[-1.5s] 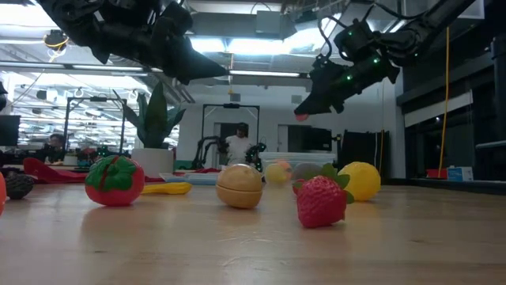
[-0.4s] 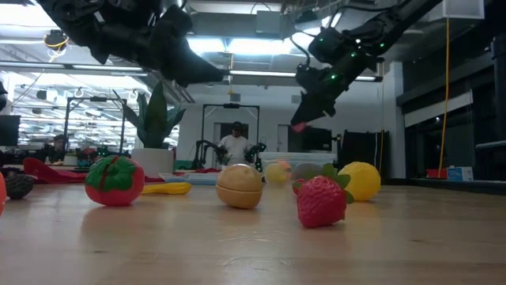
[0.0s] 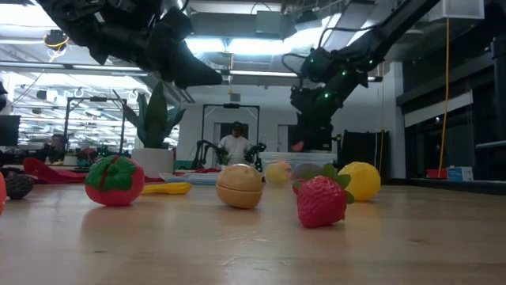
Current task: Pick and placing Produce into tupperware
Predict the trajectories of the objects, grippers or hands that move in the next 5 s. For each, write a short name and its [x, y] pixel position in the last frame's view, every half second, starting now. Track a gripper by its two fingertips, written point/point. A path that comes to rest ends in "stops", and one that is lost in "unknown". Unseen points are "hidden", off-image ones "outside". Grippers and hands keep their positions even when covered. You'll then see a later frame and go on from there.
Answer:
small pink-red toy fruit: [299, 146] [298, 158] [296, 169] hidden hidden hidden hidden hidden hidden hidden hidden
robot's left gripper: [221, 81]/[220, 78] [221, 81]/[220, 78] [221, 81]/[220, 78] [221, 81]/[220, 78] [221, 80]/[220, 78] [221, 79]/[220, 76] [221, 74]/[219, 71] [220, 73]/[218, 70] [216, 71]/[212, 68] stops
robot's right gripper: [291, 144]/[293, 145] [290, 157]/[292, 157] [288, 155]/[291, 156] [285, 146]/[290, 148] [304, 108]/[308, 112] [346, 85]/[347, 95] [370, 85]/[373, 96] [368, 86]/[378, 97] [367, 88]/[386, 98] [376, 99]/[397, 107] [375, 100]/[395, 107]

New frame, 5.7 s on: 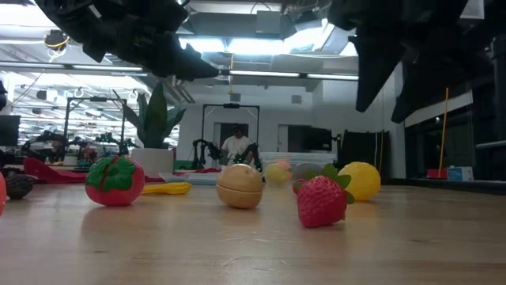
yellow toy pineapple: [358, 181] [358, 181] [358, 181] [347, 181] [348, 181] [348, 181] [349, 181] [352, 180] [346, 133] [353, 118] [361, 104]
robot's left gripper: [217, 73]/[212, 71] [214, 79]/[210, 78] [213, 81]/[209, 80] [213, 83]/[208, 81] stops
robot's right gripper: [361, 113]/[395, 123] [343, 118]/[384, 129] [331, 148]/[373, 156] [332, 186]/[375, 187] [326, 189]/[371, 191] [322, 187]/[366, 191] [327, 191]/[368, 193] [336, 191]/[366, 192] [332, 141]/[357, 145] [344, 111]/[362, 118] [350, 104]/[356, 118]

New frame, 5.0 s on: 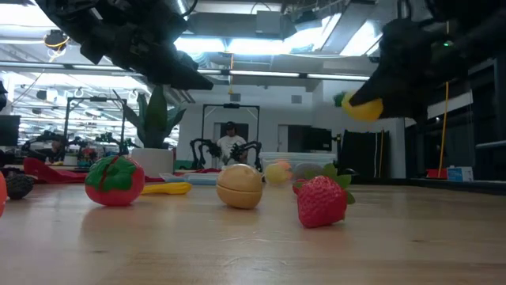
yellow toy pineapple: [361, 104] [374, 71] [374, 63] [364, 78] [353, 96] [334, 108] [310, 116] [298, 122] [297, 139] [295, 155] [294, 162]
robot's right gripper: [350, 104]/[356, 118] [371, 64]/[362, 80] [373, 44]/[363, 62] [356, 84]/[361, 92] [347, 101]/[353, 110] [320, 115]/[326, 122] [295, 121]/[301, 126] [290, 122]/[296, 127] [290, 143]/[296, 146] [293, 159]/[299, 162] [292, 160]/[300, 163]

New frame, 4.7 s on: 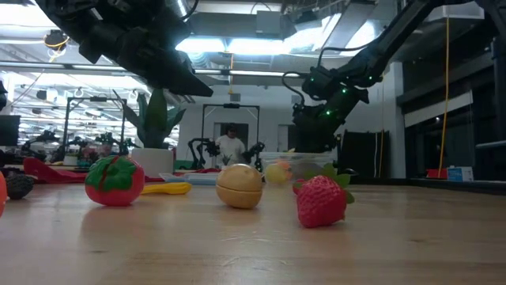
yellow toy pineapple: [294, 160] [291, 166] [285, 173] stops
robot's left gripper: [211, 93]/[208, 91] [211, 93]/[208, 91] [211, 93]/[208, 91] [205, 100]/[202, 97] [156, 87]/[153, 84] [114, 81]/[114, 81] [116, 86]/[111, 83] [122, 91]/[104, 79] [111, 120]/[105, 109] [112, 132]/[114, 127] [122, 143]/[123, 143]
robot's right gripper: [293, 160]/[299, 163] [290, 158]/[298, 161] [284, 141]/[293, 147] [290, 89]/[292, 96] [291, 98]/[291, 105] [290, 95]/[291, 104] [290, 91]/[290, 102] [290, 91]/[290, 102] [290, 91]/[289, 101] [291, 93]/[290, 103] [296, 102]/[295, 111]

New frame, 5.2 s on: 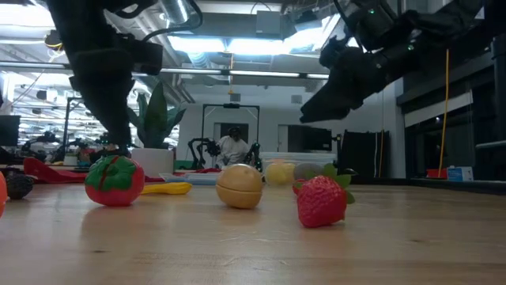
robot's left gripper: [126, 143]/[128, 142] [126, 144]/[133, 140] [120, 167]/[125, 168] [126, 180]/[130, 183] [125, 188]/[128, 193] [127, 188]/[129, 193] [129, 190]/[130, 191] [128, 190]/[129, 191] [133, 187]/[132, 190] [141, 182]/[140, 187] [149, 171]/[147, 177]
robot's right gripper: [301, 112]/[300, 121] [292, 90]/[291, 99] [292, 90]/[291, 100] [292, 90]/[291, 100] [293, 89]/[291, 100] [292, 89]/[291, 100] [293, 89]/[291, 99] [294, 94]/[293, 106] [296, 98]/[295, 109] [297, 92]/[294, 104] [277, 86]/[274, 99]

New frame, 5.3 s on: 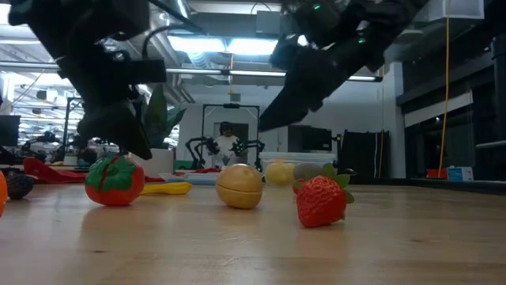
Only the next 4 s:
red toy cherry: hidden hidden hidden hidden hidden hidden hidden [223, 147] [266, 93]
robot's left gripper: [149, 148]/[149, 156] [147, 142]/[142, 146] [145, 137]/[137, 137] [144, 142]/[136, 142] [145, 141]/[137, 140] [145, 141]/[136, 140] [145, 141]/[136, 141] [145, 140]/[136, 141] [176, 114]/[170, 114]
robot's right gripper: [261, 122]/[260, 130] [253, 147]/[250, 150] [247, 169]/[245, 169] [240, 183]/[240, 182] [238, 194]/[239, 191] [240, 195]/[240, 193] [239, 193]/[239, 193] [236, 152]/[236, 152] [276, 100]/[276, 100]

